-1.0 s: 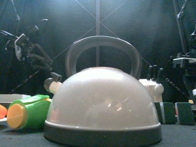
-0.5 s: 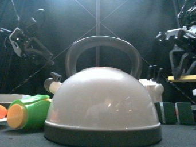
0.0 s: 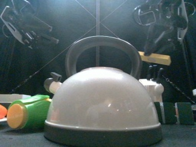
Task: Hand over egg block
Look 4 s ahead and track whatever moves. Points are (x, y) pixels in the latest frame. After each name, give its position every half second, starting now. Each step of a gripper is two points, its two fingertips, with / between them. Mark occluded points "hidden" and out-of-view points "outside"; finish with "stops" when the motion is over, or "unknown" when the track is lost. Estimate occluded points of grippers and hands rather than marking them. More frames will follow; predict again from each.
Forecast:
yellow rectangular block: (154, 58) (115, 57) (101, 57) (99, 57) (99, 58) (99, 59) (100, 61) (98, 63) (96, 65)
left gripper: (51, 29)/(58, 42) (56, 28)/(63, 41) (72, 33)/(77, 46) (83, 40)/(86, 53) (86, 43)/(88, 56) (91, 51)/(89, 56) (92, 54)/(90, 57) (90, 57)/(89, 60) (88, 60)/(86, 62)
right gripper: (146, 55)/(150, 54) (110, 53)/(114, 52) (96, 54)/(99, 52) (95, 54)/(98, 52) (94, 55)/(97, 53) (95, 56)/(98, 54) (95, 58)/(99, 56) (96, 60)/(101, 57) (97, 61)/(104, 57)

